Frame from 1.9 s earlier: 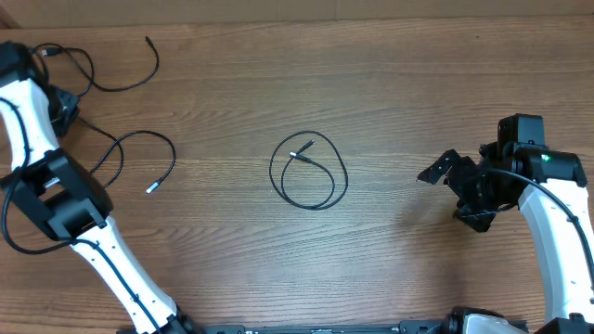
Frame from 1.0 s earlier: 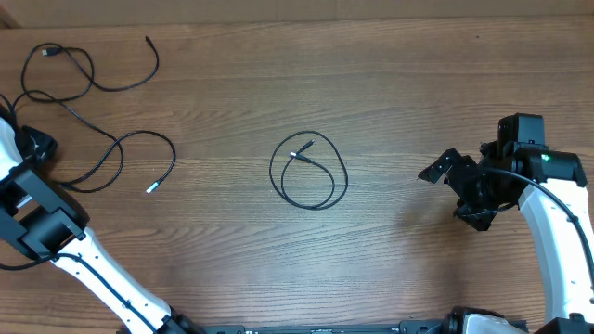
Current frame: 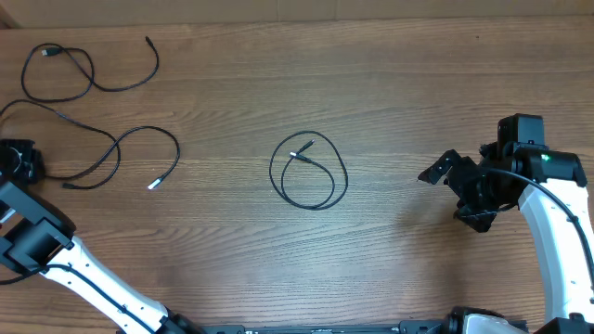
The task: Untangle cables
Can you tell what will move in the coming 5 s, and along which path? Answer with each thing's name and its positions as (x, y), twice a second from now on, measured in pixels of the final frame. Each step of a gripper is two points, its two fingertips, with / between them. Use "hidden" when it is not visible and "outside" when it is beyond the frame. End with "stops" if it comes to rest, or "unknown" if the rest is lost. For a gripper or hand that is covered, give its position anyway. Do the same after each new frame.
robot's left gripper: (43, 178)/(44, 168) (15, 186)/(24, 151) (76, 125)/(98, 95) (98, 155)/(118, 141) (121, 154)/(122, 154) (120, 151)/(120, 151) (120, 126)/(120, 126) (114, 143)/(114, 143) (110, 152)/(110, 152) (116, 149)/(116, 149) (139, 126)/(139, 126)

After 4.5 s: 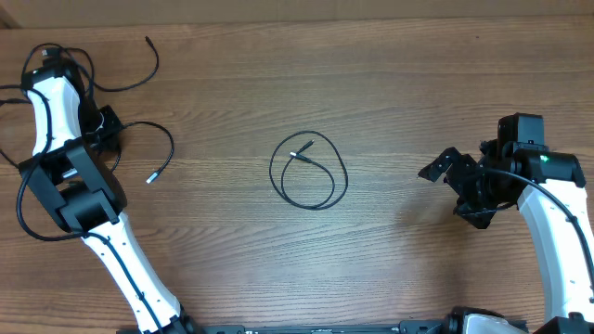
robot's left gripper: (116, 149)/(116, 149) (139, 126)/(139, 126) (107, 108)/(107, 108) (134, 70)/(134, 70) (260, 70)/(266, 68) (255, 116)/(267, 114) (289, 166)/(332, 173) (303, 178)/(327, 190) (334, 178)/(349, 190) (334, 186)/(349, 197) (336, 185)/(348, 195)

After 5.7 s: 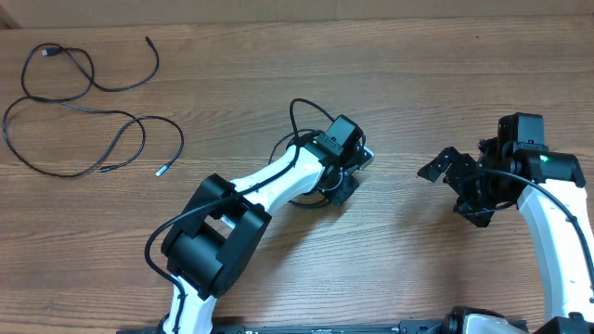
thin black cable: (309, 171) (309, 172) (308, 145) (270, 103) (265, 139) (265, 168) (283, 178) (302, 188) stops
robot's left gripper: (337, 188)/(341, 191) (332, 198)/(332, 198) (336, 120)/(336, 120) (252, 63)/(252, 63) (274, 121)/(274, 121) (285, 167)/(286, 167) (288, 168)/(302, 170) (283, 127)/(306, 125) (290, 148)/(310, 144) (307, 152)/(328, 146) (308, 160)/(321, 157)

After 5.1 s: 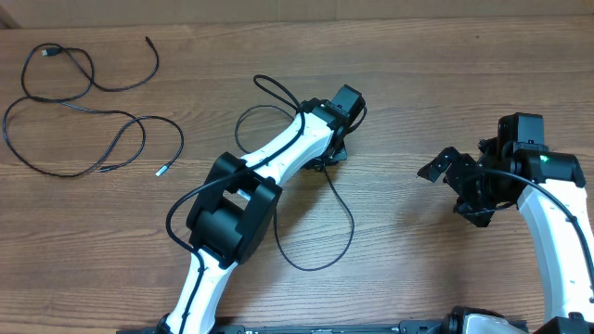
thin black cable: (299, 188) (294, 190) (283, 182) (287, 186) (288, 187) (288, 187) (288, 187) (288, 187) (288, 187) (288, 187) (288, 181)
robot's left gripper: (310, 160)/(318, 158) (309, 168)/(309, 168) (312, 120)/(312, 120) (299, 117)/(303, 117) (299, 160)/(339, 158) (302, 181)/(333, 179) (302, 177)/(327, 175) (297, 151)/(319, 148) (304, 153)/(318, 151) (310, 152)/(315, 151) (315, 149)/(315, 149)

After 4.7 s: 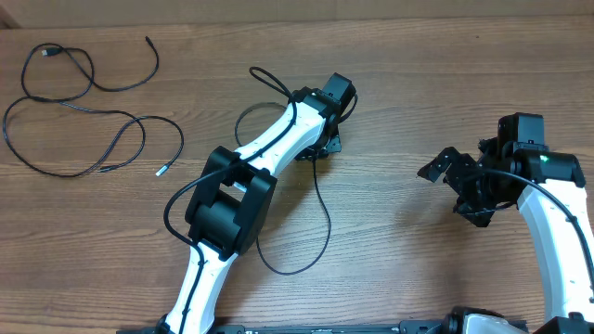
thin black cable: (288, 187) (288, 177) (299, 158) (307, 157) (312, 162) (315, 161) (315, 161) (315, 161) (315, 161) (311, 167) (316, 155)
robot's left gripper: (312, 152)/(313, 152) (325, 120)/(325, 120) (328, 79)/(328, 79) (296, 80)/(296, 80) (260, 105)/(269, 105) (307, 99)/(346, 113) (313, 137)/(340, 161) (324, 145)/(346, 168) (319, 153)/(339, 176) (328, 160)/(332, 165) (348, 113)/(349, 113)

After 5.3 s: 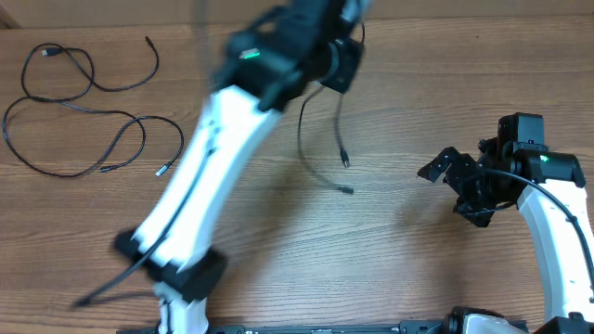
thin black cable: (326, 133) (279, 130) (238, 137) (199, 146) (150, 156) (93, 182) (82, 217) (83, 227) stops
robot's left gripper: (336, 51)/(337, 51) (269, 58)/(269, 58) (250, 88)/(251, 88) (207, 101)/(207, 101) (93, 96)/(93, 95) (22, 140)/(21, 140) outside outside outside (22, 185)/(38, 160) (57, 207)/(81, 181)

